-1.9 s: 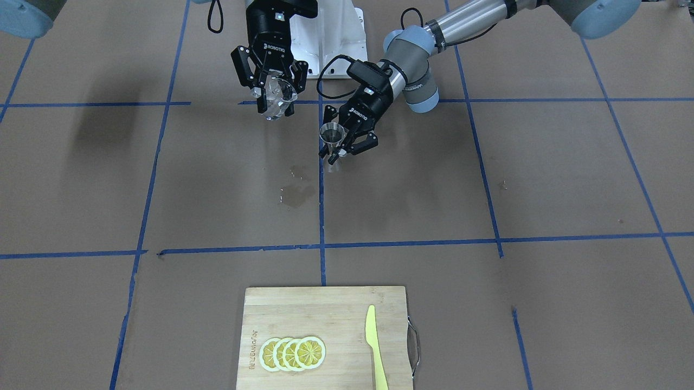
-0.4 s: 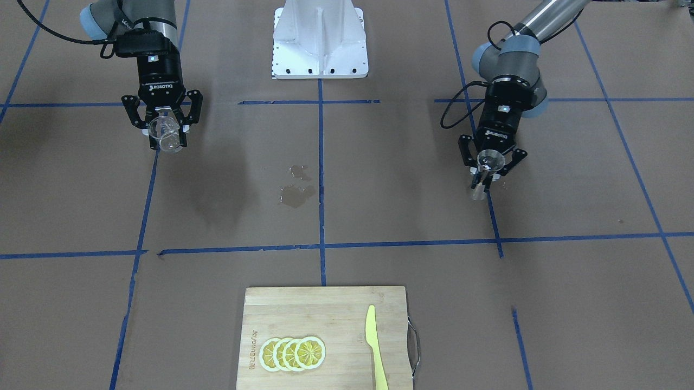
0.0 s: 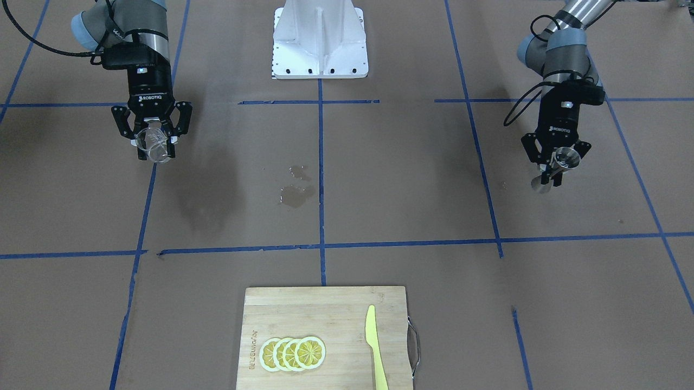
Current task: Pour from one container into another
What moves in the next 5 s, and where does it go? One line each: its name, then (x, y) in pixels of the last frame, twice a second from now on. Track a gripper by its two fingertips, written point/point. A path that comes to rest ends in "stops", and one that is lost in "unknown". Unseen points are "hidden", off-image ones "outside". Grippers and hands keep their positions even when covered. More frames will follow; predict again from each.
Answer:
steel jigger: (555, 169) (562, 167) (569, 165) (566, 164) (560, 162) (557, 162) stops
robot's left gripper: (554, 187)/(544, 185) (599, 183)/(590, 183) (579, 180)/(571, 179) (568, 177)/(559, 176) (560, 176)/(552, 175) (555, 176)/(547, 174) (555, 175)/(546, 174) (562, 175)/(539, 171) (566, 171)/(531, 166) (566, 168)/(532, 162) (579, 156)/(546, 147)

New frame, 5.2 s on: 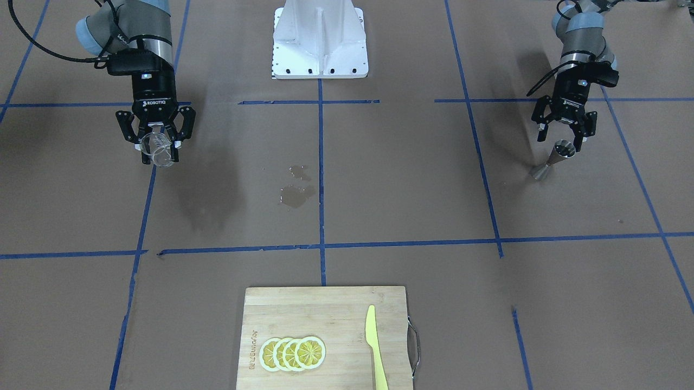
clear glass measuring cup: (157, 148) (157, 149) (157, 149) (157, 150) (156, 150) (155, 153) (154, 158) (148, 167) (144, 176) (147, 178) (151, 181)
robot's left gripper: (574, 152)/(542, 142) (574, 142)/(541, 131) (621, 128)/(587, 117) (653, 124)/(621, 113) (669, 134)/(637, 125) (674, 189)/(639, 185) outside/(665, 222) outside/(684, 221) outside outside outside
robot's right gripper: (172, 164)/(146, 166) (172, 164)/(147, 166) (172, 165)/(147, 167) (171, 165)/(146, 167) (171, 165)/(146, 168) (170, 166)/(145, 169) (167, 172)/(143, 174) (159, 182)/(137, 185) (153, 191)/(130, 193) (154, 200)/(132, 201) (160, 197)/(138, 198)

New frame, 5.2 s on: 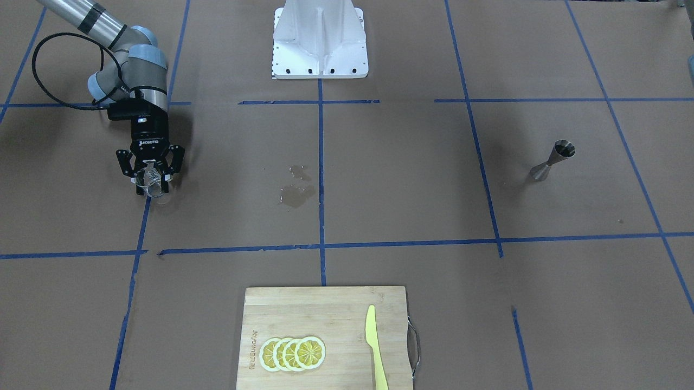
robot's right gripper: (162, 195)/(141, 197) (164, 193)/(143, 195) (166, 193)/(144, 194) (166, 192)/(145, 194) (166, 192)/(145, 194) (168, 191)/(144, 193) (175, 186)/(137, 190) (176, 181)/(137, 186) (169, 165)/(131, 172) (157, 155)/(118, 163) (147, 144)/(108, 153)

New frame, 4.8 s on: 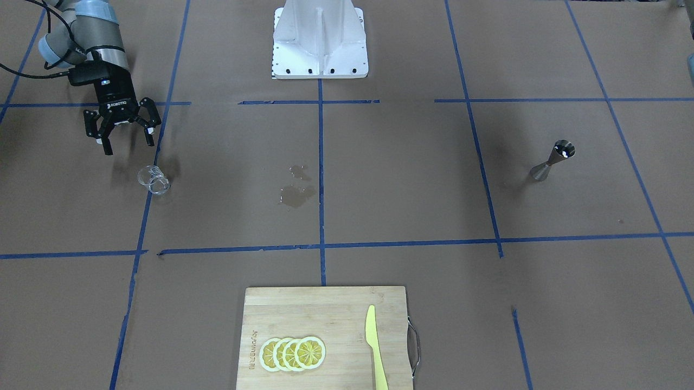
robot's right gripper: (149, 149)/(110, 157) (140, 142)/(100, 152) (108, 158)/(68, 168) (56, 173)/(14, 181) outside outside outside outside outside stops

